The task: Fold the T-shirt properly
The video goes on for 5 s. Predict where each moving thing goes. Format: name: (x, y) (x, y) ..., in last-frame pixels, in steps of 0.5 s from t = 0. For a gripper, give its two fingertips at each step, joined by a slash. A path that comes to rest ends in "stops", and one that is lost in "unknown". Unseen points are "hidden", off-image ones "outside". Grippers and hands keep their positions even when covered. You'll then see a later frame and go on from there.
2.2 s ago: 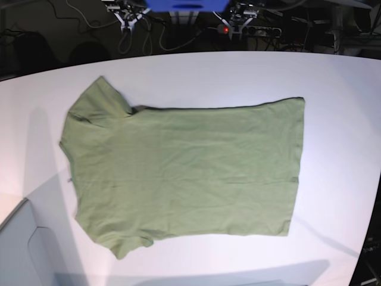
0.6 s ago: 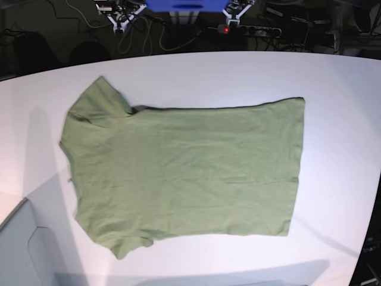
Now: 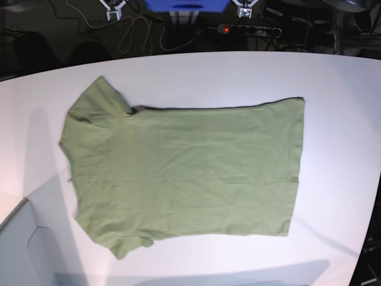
robot's left gripper: (242, 1)/(242, 1) (252, 10)/(252, 10) (279, 34)/(273, 33) (326, 68)/(311, 72) (330, 89)/(317, 95) (320, 95)/(307, 100) (316, 96)/(309, 99) (312, 96)/(312, 96) (312, 93)/(312, 93) stops
robot's right gripper: (121, 2)/(120, 2) (103, 13)/(102, 13) (90, 43)/(89, 44) (98, 57)/(80, 61) (100, 65)/(81, 69) (100, 62)/(82, 66) (100, 63)/(81, 67) (99, 68)/(81, 72) (104, 91)/(82, 94) (104, 85)/(83, 87) (98, 85)/(86, 87)

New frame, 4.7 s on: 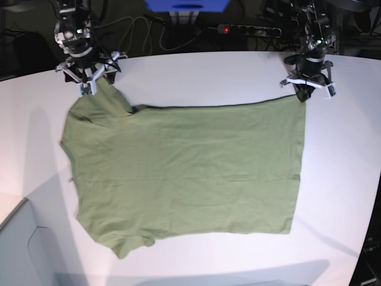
green T-shirt: (179, 168) (179, 168) (178, 161) (177, 155) (177, 157) (179, 164) (180, 168) stops
robot's left gripper: (312, 92)/(311, 93) (312, 92)/(311, 93) (312, 87)/(311, 87) (314, 81)/(313, 81) (319, 104)/(318, 104) (319, 119)/(319, 120) (320, 128)/(320, 128) (320, 130)/(320, 130) (324, 130)/(317, 134) (336, 116)/(323, 123) (328, 114)/(315, 121)
robot's right gripper: (104, 85)/(84, 87) (93, 87)/(87, 88) (89, 80)/(88, 80) (71, 84)/(70, 84) (76, 117)/(75, 117) (76, 150)/(75, 150) (78, 161)/(77, 161) (89, 171)/(88, 171) (94, 168)/(83, 170) (95, 153)/(73, 159) (85, 148)/(63, 153)

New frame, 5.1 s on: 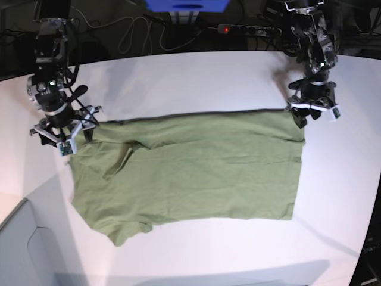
green T-shirt: (181, 169) (181, 169) (180, 165) (178, 156) (176, 147) (174, 134) (174, 128) (171, 123) stops
robot's left gripper: (322, 113)/(310, 120) (316, 113)/(311, 116) (310, 114)/(310, 115) (309, 108)/(309, 108) (309, 98)/(309, 98) (307, 79)/(307, 79) (306, 71)/(306, 72) (307, 70)/(306, 70) (307, 71)/(307, 71) (307, 68)/(304, 69) (340, 76)/(328, 83)
robot's right gripper: (83, 146)/(61, 151) (65, 141)/(45, 143) (69, 131)/(50, 132) (61, 122)/(60, 123) (55, 117)/(54, 117) (63, 90)/(61, 91) (63, 84)/(62, 85) (53, 83)/(51, 83) (55, 80)/(53, 81) (56, 76)/(52, 78) (50, 88)/(29, 96)

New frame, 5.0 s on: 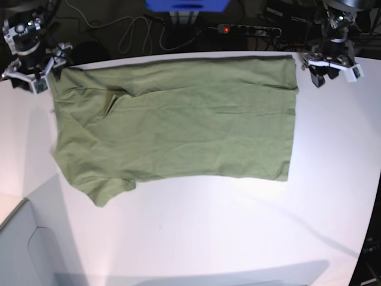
robot's left gripper: (340, 76)/(328, 83) (339, 151)/(327, 159) (314, 184)/(302, 192) (303, 177)/(290, 183) (299, 177)/(295, 179) (297, 178)/(297, 178) (296, 176)/(295, 176) stops
robot's right gripper: (50, 88)/(29, 96) (50, 116)/(28, 121) (50, 117)/(28, 123) (50, 117)/(27, 123) (46, 138)/(23, 142) (41, 163)/(20, 165) (73, 212)/(54, 215) (94, 210)/(76, 211) (103, 201)/(85, 203) (94, 197)/(94, 197) (90, 196)/(90, 196)

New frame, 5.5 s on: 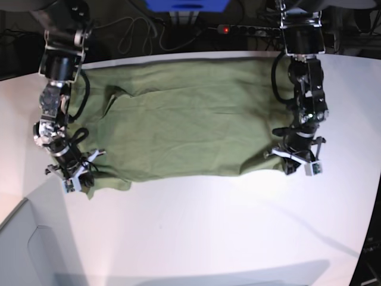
green T-shirt: (170, 122) (170, 120) (170, 117) (170, 116) (170, 116) (170, 116) (170, 116) (170, 115) (171, 110) (170, 109) (170, 107)
robot's left gripper: (299, 173)/(299, 173) (303, 166)/(303, 166) (305, 157)/(304, 157) (304, 153)/(303, 153) (304, 152)/(303, 152) (303, 151)/(303, 151) (303, 151)/(303, 151) (304, 151)/(303, 151) (310, 152)/(310, 152) (308, 144)/(307, 144) (303, 138)/(302, 138)
robot's right gripper: (87, 188)/(86, 189) (77, 181)/(76, 182) (78, 165)/(77, 165) (71, 152)/(71, 152) (74, 160)/(63, 162) (88, 166)/(64, 172) (82, 168)/(79, 169) (75, 168)/(74, 168) (69, 151)/(68, 151) (70, 138)/(69, 138) (64, 137)/(63, 137)

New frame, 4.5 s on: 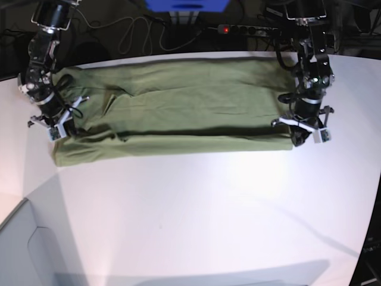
robot's left gripper: (308, 144)/(307, 144) (303, 138)/(302, 138) (305, 139)/(305, 140) (302, 125)/(302, 125) (301, 120)/(301, 120) (302, 119)/(301, 119) (302, 114)/(301, 115) (300, 109)/(299, 109) (298, 108)/(298, 108) (302, 105)/(294, 107) (309, 106)/(291, 109)
robot's right gripper: (70, 138)/(69, 138) (64, 137)/(63, 137) (63, 134)/(63, 134) (63, 134)/(63, 134) (64, 132)/(63, 132) (64, 129)/(63, 130) (64, 129)/(63, 129) (64, 129)/(63, 129) (65, 126)/(62, 127) (64, 128)/(45, 133) (70, 134)/(52, 138)

